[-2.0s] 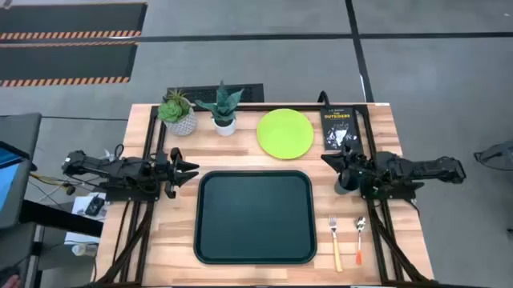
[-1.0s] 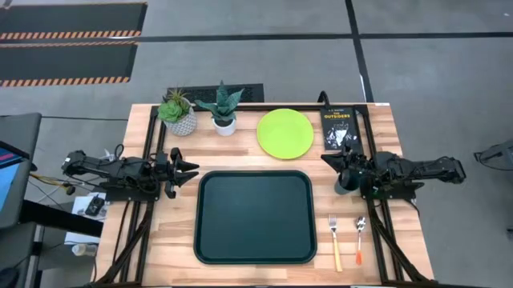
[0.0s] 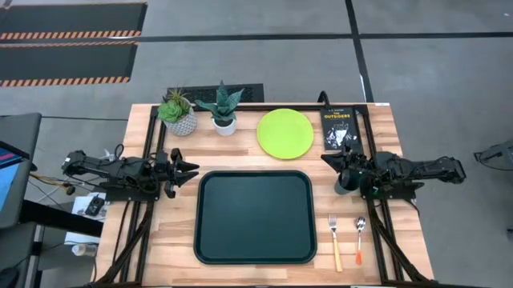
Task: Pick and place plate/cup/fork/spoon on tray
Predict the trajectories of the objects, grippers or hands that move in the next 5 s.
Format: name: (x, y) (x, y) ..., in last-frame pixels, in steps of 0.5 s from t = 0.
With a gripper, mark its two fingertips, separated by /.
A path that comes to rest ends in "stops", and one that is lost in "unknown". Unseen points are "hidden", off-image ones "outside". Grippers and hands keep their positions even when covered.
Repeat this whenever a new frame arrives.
robot's left gripper: (199, 168)/(198, 173) (199, 166)/(198, 168) (195, 152)/(194, 152) (192, 147)/(192, 147) stops
robot's right gripper: (321, 156)/(321, 155) (322, 154)/(322, 153) (322, 154)/(322, 153) (321, 154)/(321, 152) (339, 133)/(339, 127) (358, 122)/(368, 117) (355, 150)/(363, 147) (357, 166)/(364, 160) (355, 174)/(365, 166) (349, 172)/(359, 163) (349, 173)/(357, 163)

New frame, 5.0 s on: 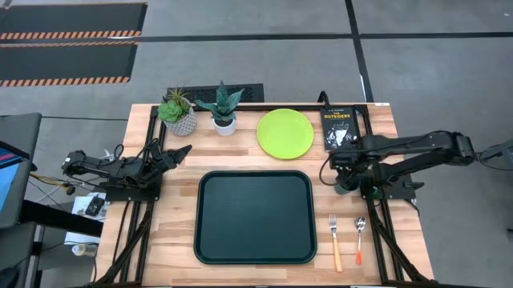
dark teal cup: (346, 182) (346, 180) (341, 170) (313, 159) (263, 161) (256, 170) (249, 179) (242, 182) stops
robot's right gripper: (349, 173)/(357, 163) (352, 170)/(355, 166) (349, 161)/(349, 160) (322, 151)/(322, 150) (267, 151)/(267, 151) (250, 168)/(250, 168) (248, 175)/(249, 174) (245, 177)/(247, 172) (242, 176)/(245, 167) (269, 148)/(271, 139) (290, 163)/(292, 158)

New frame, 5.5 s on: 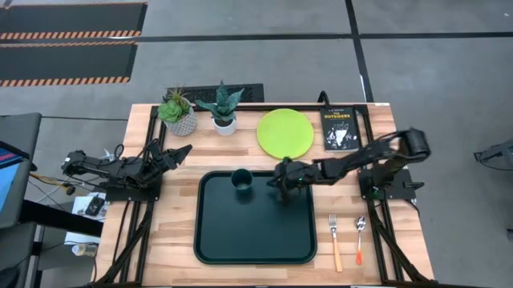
dark teal cup: (242, 182) (242, 182) (233, 180) stops
lime green plate: (285, 134) (285, 134) (285, 134) (285, 134) (285, 134) (285, 134) (285, 134) (285, 134) (282, 135) (278, 137) (275, 139)
robot's right gripper: (264, 185)/(264, 185) (249, 189)/(249, 189) (242, 181)/(242, 181) (247, 179)/(247, 178) (244, 181)/(244, 180) (239, 178)/(240, 177) (243, 181)/(243, 180) (261, 160)/(261, 159) (303, 144)/(314, 141) (297, 144)/(309, 146) (301, 141)/(302, 141)

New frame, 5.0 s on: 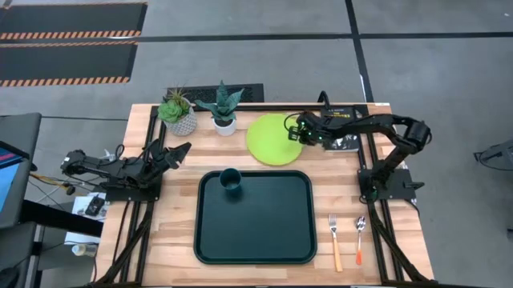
dark teal cup: (231, 181) (231, 181) (231, 181) (231, 181) (231, 181) (231, 181) (231, 181) (231, 181) (232, 181) (236, 180) (246, 180)
lime green plate: (275, 139) (283, 142) (285, 163) (287, 201) (276, 224) stops
robot's left gripper: (190, 144)/(191, 145) (190, 144)/(191, 145) (190, 144)/(191, 144) (188, 142)/(190, 143) (188, 142)/(190, 143) (188, 142)/(190, 143) (191, 145)/(192, 146) (201, 167)/(201, 167) (216, 178)/(216, 178) (230, 183)/(230, 183) (243, 185)/(243, 185)
robot's right gripper: (301, 141)/(302, 141) (302, 133)/(302, 133) (310, 153)/(310, 153) (310, 188)/(310, 188) (299, 205)/(300, 205) (303, 205)/(305, 204) (300, 209)/(306, 203) (309, 192)/(315, 185) (315, 174)/(320, 168) (317, 169)/(322, 163) (317, 169)/(323, 163)

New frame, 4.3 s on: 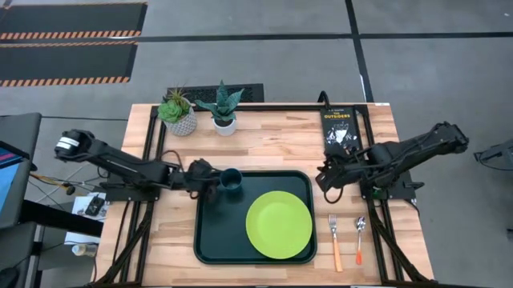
dark teal cup: (232, 181) (242, 180) (253, 179) (259, 178) stops
robot's left gripper: (223, 182)/(223, 182) (237, 184)/(237, 184) (249, 184)/(249, 184) (244, 177)/(244, 177) (225, 150)/(226, 151) (214, 158)/(219, 163) (213, 152)/(218, 156) (212, 149)/(218, 153) stops
robot's right gripper: (317, 168)/(323, 162) (317, 169)/(323, 163) (317, 169)/(323, 163) (319, 169)/(325, 163) (325, 173)/(331, 168) (333, 194)/(342, 185) (351, 220)/(364, 214) (360, 233)/(373, 230) (352, 239)/(365, 236) (353, 238)/(357, 238) (355, 237)/(355, 237)

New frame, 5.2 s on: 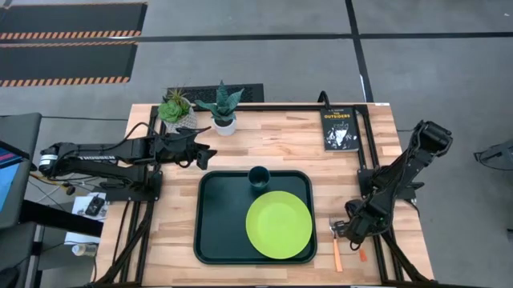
orange-handled spoon: (359, 237) (353, 230) (325, 216) (291, 215) (258, 218) (248, 221) (243, 223) (238, 226) stops
robot's left gripper: (210, 146)/(217, 150) (210, 146)/(217, 149) (210, 150)/(216, 154) (196, 141)/(200, 146) (185, 143)/(189, 149) (182, 146)/(186, 152) stops
robot's right gripper: (356, 235)/(357, 235) (349, 225)/(349, 225) (323, 213)/(323, 213) (290, 210)/(290, 210) (254, 215)/(255, 215) (228, 223)/(228, 223) (233, 218)/(233, 218) (237, 222)/(237, 222) (235, 219)/(236, 219) (235, 218)/(235, 218) (233, 223)/(233, 223)

